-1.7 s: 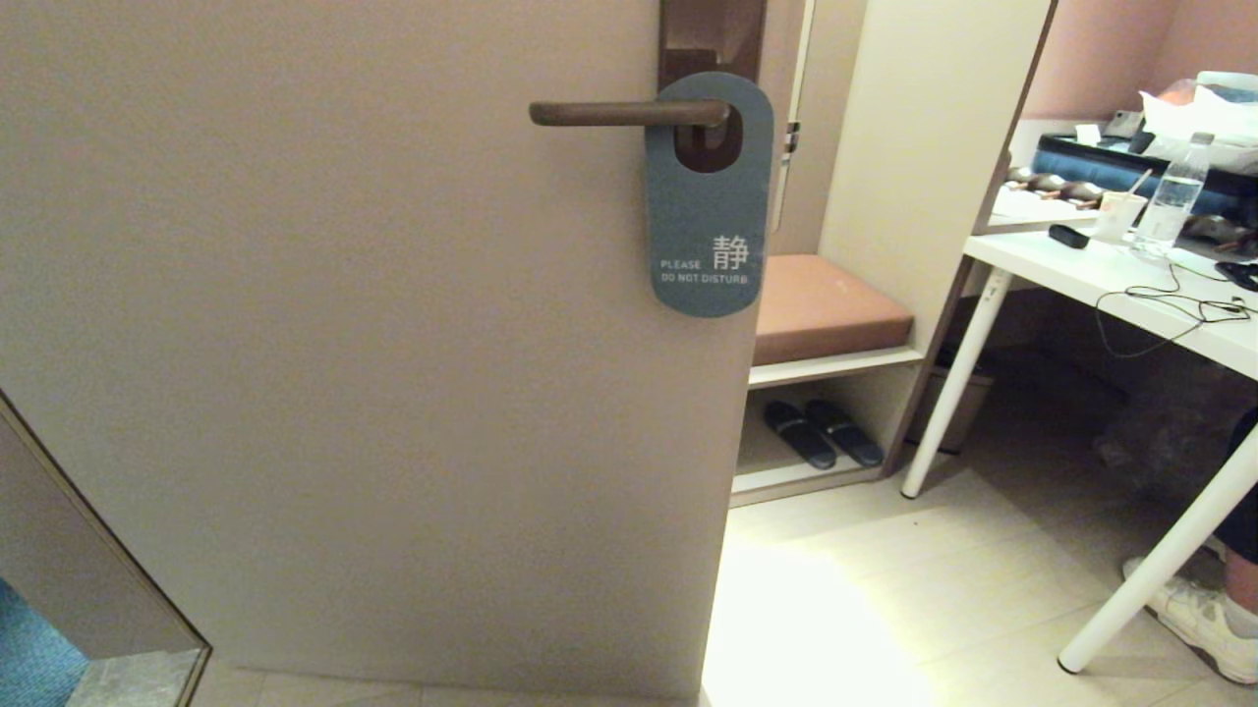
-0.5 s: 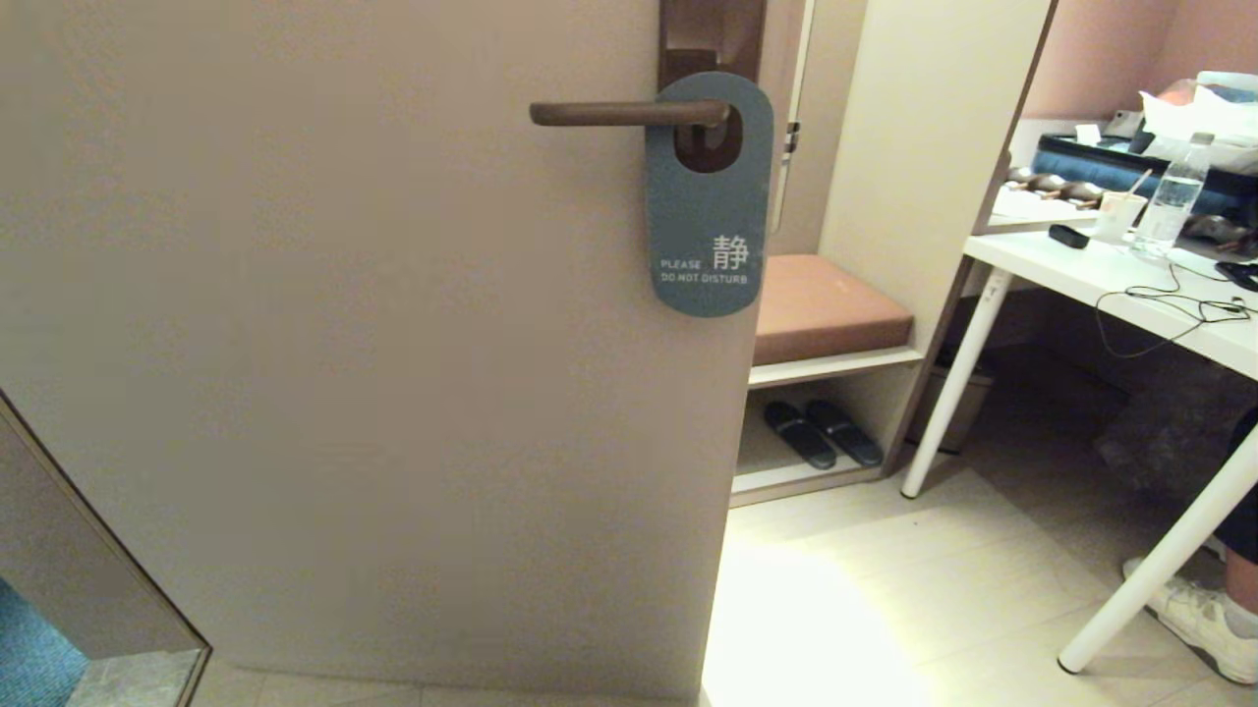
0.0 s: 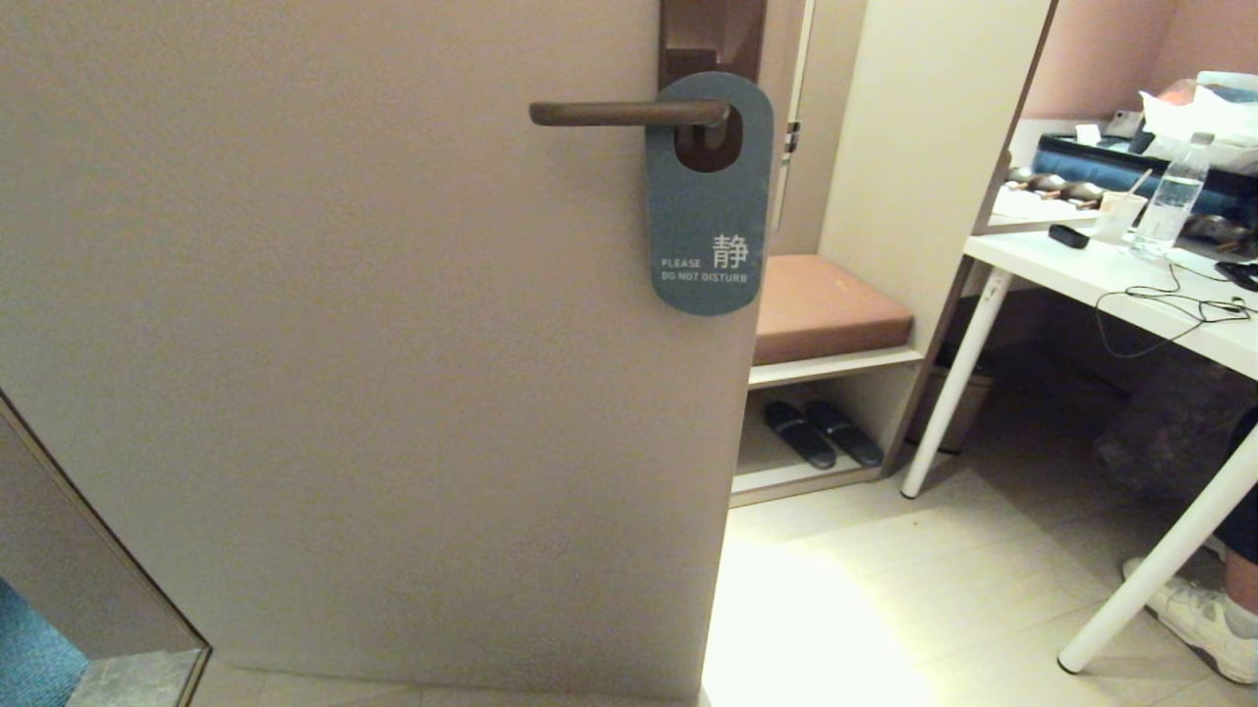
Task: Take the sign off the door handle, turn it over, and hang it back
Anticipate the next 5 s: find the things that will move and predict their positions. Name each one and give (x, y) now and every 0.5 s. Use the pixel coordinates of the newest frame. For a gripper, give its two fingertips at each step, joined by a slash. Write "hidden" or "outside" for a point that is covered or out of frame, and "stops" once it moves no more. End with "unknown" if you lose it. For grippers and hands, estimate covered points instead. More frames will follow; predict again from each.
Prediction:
robot's right gripper: outside outside outside outside outside outside outside (1229, 179)/(1228, 179) (1057, 226)/(1056, 225) (988, 185)/(987, 184) (911, 205)/(910, 203)

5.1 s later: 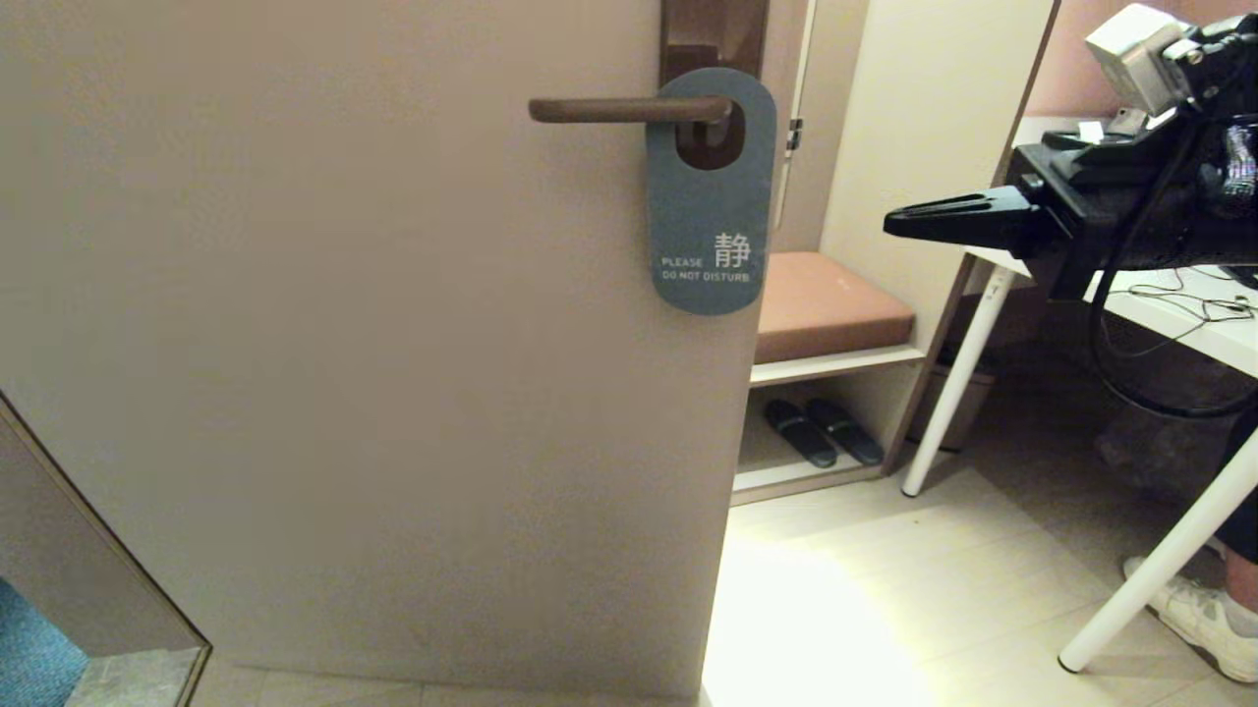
robot's right gripper: (887, 216)/(887, 215) (840, 238)/(840, 236) (829, 245)/(829, 241) (812, 275)/(806, 232) (791, 275)/(782, 215) (765, 277)/(756, 211) (746, 273)/(738, 207) (729, 268)/(720, 212) (712, 269)/(706, 214) (700, 263)/(695, 211) (696, 241)/(693, 196)

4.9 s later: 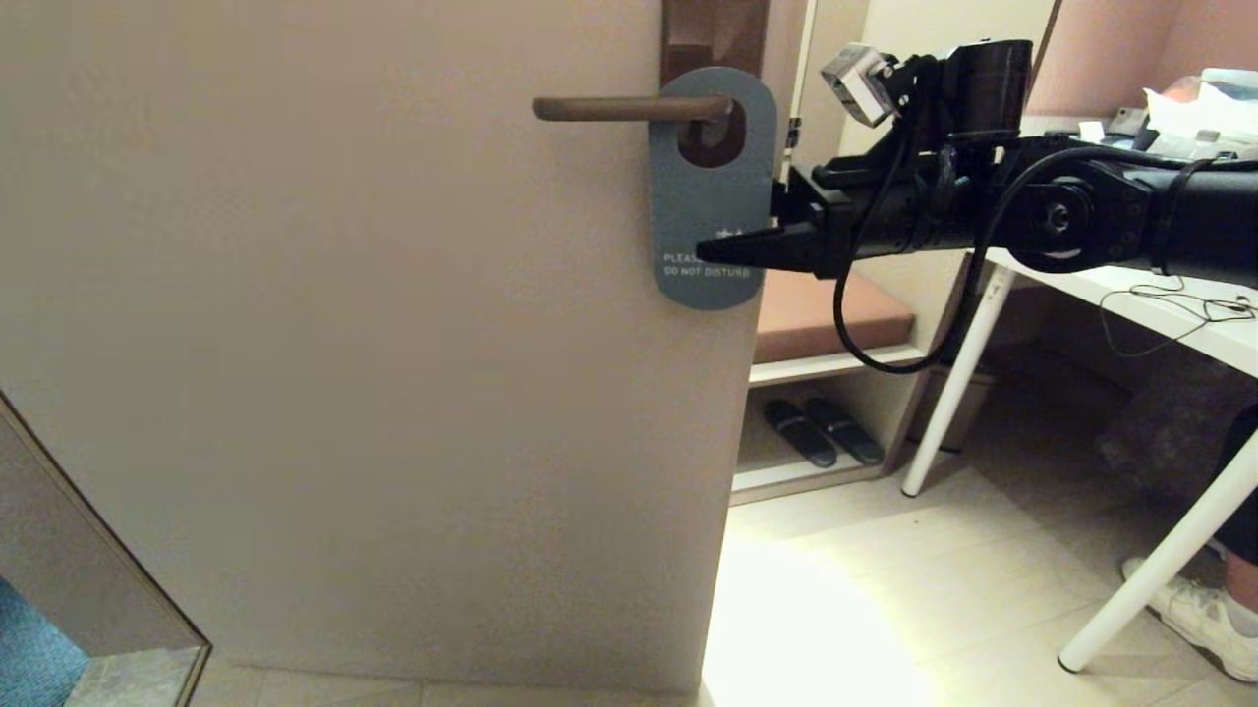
blue-grey door hanger sign: (712, 189) (712, 189) (712, 189) (712, 189) (712, 189) (712, 189) (712, 189) (709, 192) (707, 195) (692, 191) (674, 184)
robot's right gripper: (697, 242)/(694, 197) (695, 242)/(692, 197) (693, 240)/(690, 195) (693, 228)/(691, 178) (697, 233)/(694, 184) (699, 239)/(700, 191) (701, 225)/(702, 195) (703, 208)/(703, 207) (705, 213)/(705, 212) (686, 218)/(686, 217) (669, 217)/(670, 216)

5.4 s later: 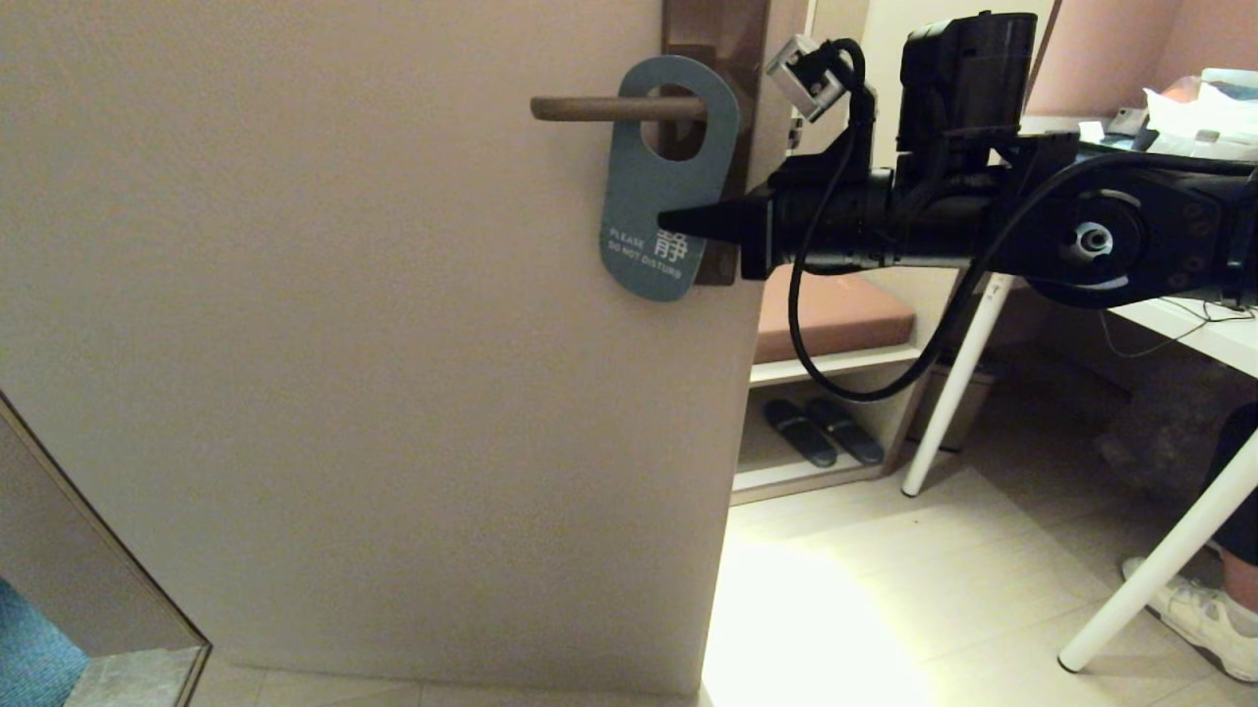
blue-grey door hanger sign: (666, 179) (656, 178) (639, 170) (615, 174) (611, 169) (607, 163) (606, 164) (601, 167) (584, 162) (565, 151) (536, 148)
robot's right gripper: (660, 213)/(661, 212) (647, 211)/(648, 210) (623, 186)/(625, 186) (599, 185)/(602, 185) (587, 170)/(589, 170) (595, 160)/(597, 160) (616, 172)/(619, 172) (591, 182)/(594, 181) (581, 186)/(583, 186) (560, 175)/(562, 175) (528, 171)/(530, 171)

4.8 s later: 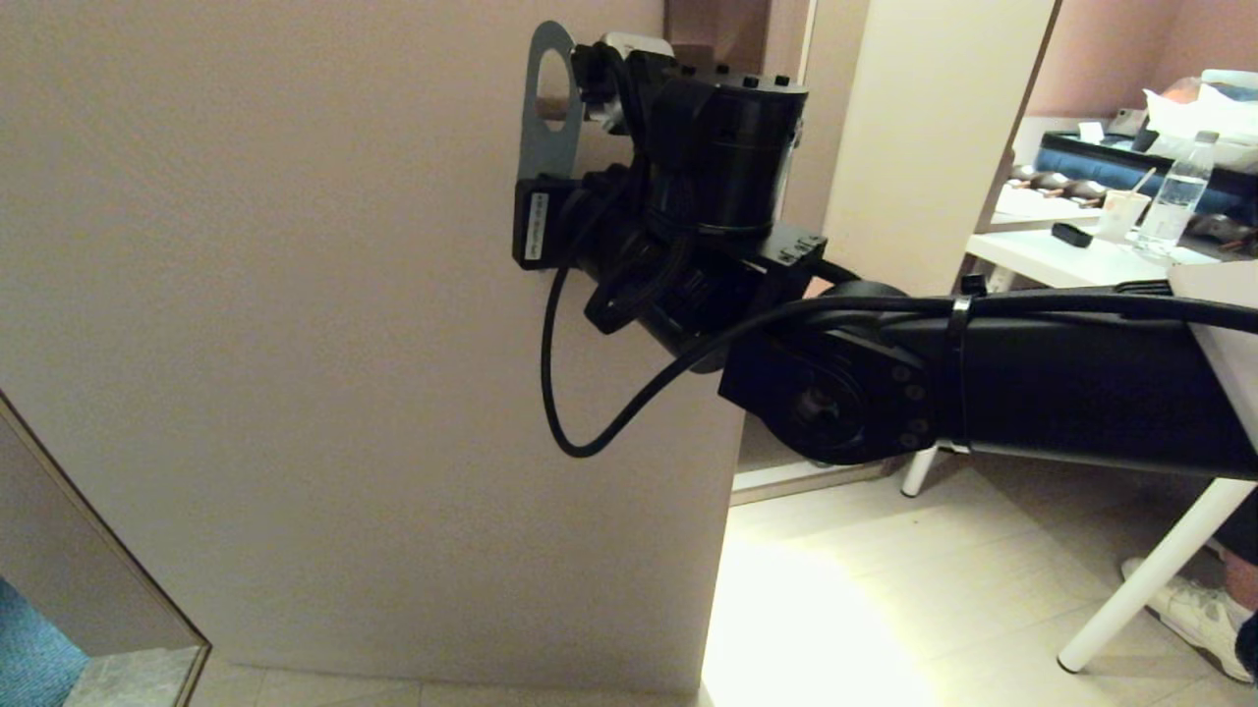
blue-grey door hanger sign: (548, 143) (518, 153) (505, 157) (535, 146) (590, 111) (756, 92) (819, 110) (793, 162) (767, 211) (742, 247) (718, 280)
robot's right gripper: (542, 172)/(545, 172) (507, 183)/(509, 183) (493, 186)/(496, 186) (515, 177)/(518, 177) (562, 145)/(565, 144) (737, 153)/(740, 152) (810, 137)/(812, 136) (770, 222)/(772, 221) (744, 282)/(745, 280) (721, 314)/(722, 312) (699, 340)/(701, 338)

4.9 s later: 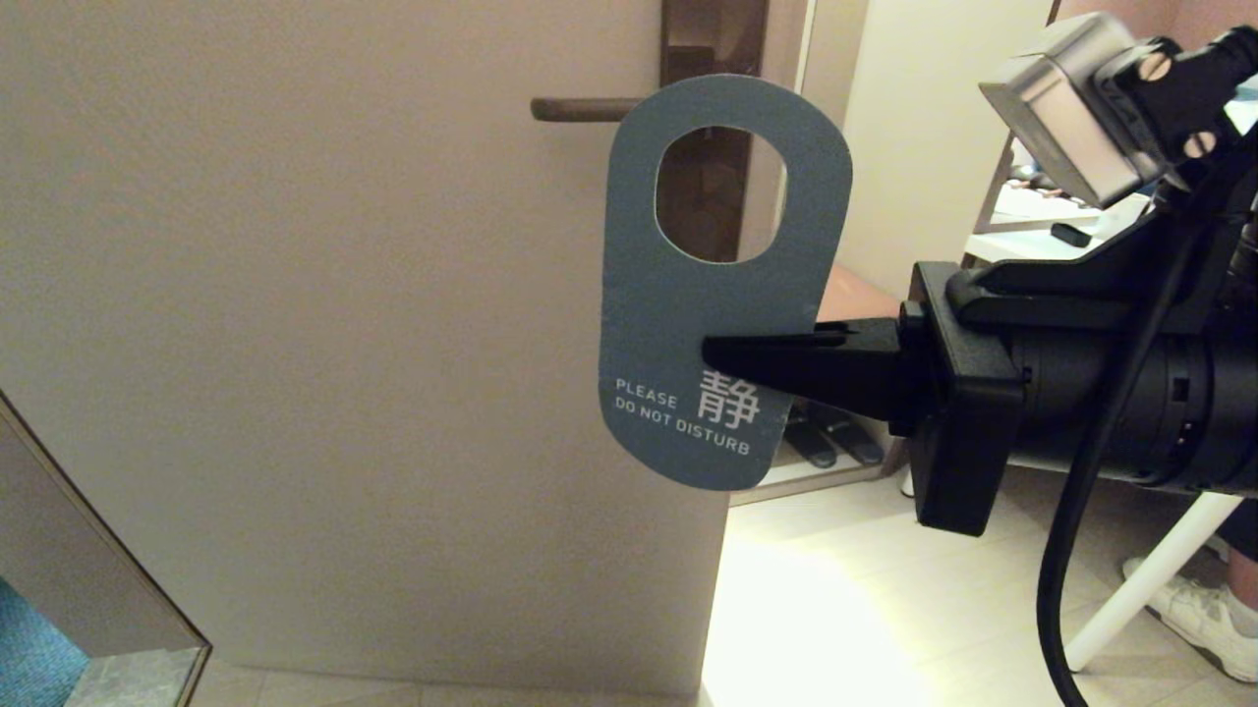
blue-grey door hanger sign: (719, 279) (706, 290) (695, 277) (685, 260) (669, 270) (630, 260) (593, 288) (551, 306) (508, 317) (490, 334) (479, 336)
robot's left gripper: outside outside outside (38, 669)/(39, 673) (159, 577)/(154, 628) (290, 470)/(313, 573) (372, 471)/(405, 609) (412, 459)/(449, 606) (433, 456)/(470, 607) (457, 459)/(494, 629) (484, 492)/(516, 699)
robot's right gripper: (702, 336)/(703, 334) (692, 346)/(694, 344) (680, 341)/(681, 339) (670, 326)/(671, 324) (656, 352)/(657, 349) (622, 341)/(623, 338) (594, 372)/(594, 368) (578, 442)/(578, 438) (529, 417)/(529, 414) (514, 425)/(514, 421) (507, 431)/(508, 427)

